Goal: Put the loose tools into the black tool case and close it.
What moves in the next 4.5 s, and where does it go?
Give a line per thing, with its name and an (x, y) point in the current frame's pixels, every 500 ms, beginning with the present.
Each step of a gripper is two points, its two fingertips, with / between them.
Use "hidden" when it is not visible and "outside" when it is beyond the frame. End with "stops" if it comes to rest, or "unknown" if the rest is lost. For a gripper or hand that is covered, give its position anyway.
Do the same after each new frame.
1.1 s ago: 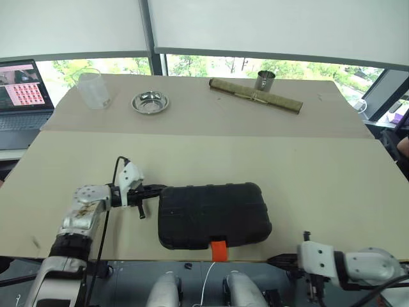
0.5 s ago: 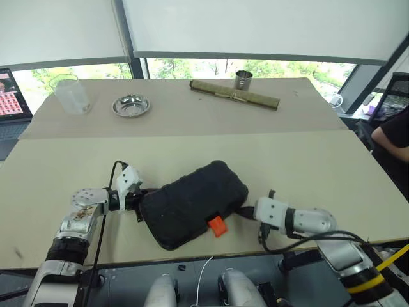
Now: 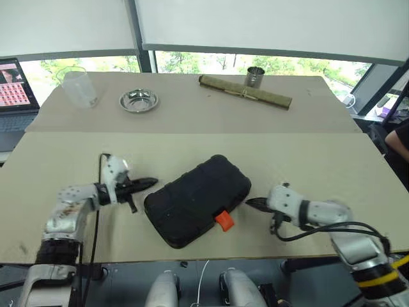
black tool case with orange latch: (197, 201) (197, 201) (197, 201) (197, 201) (196, 200) (195, 198) (194, 198) (192, 199) (190, 199) (189, 200)
left gripper: (158, 180)/(158, 182) (195, 184)/(195, 186) (198, 188)/(198, 190) (197, 187)/(197, 189) (196, 187)/(196, 189) (196, 187)/(196, 189) (196, 188)/(196, 190) (194, 189)/(194, 191) (190, 190)/(190, 193) (183, 190)/(183, 193)
right gripper: (245, 201)/(245, 203) (248, 228)/(248, 230) (235, 227)/(235, 229) (226, 222)/(226, 224) (221, 217)/(221, 219) (224, 220)/(224, 222) (217, 219)/(217, 221) (213, 217)/(213, 219) (215, 214)/(215, 216) (225, 209)/(223, 214)

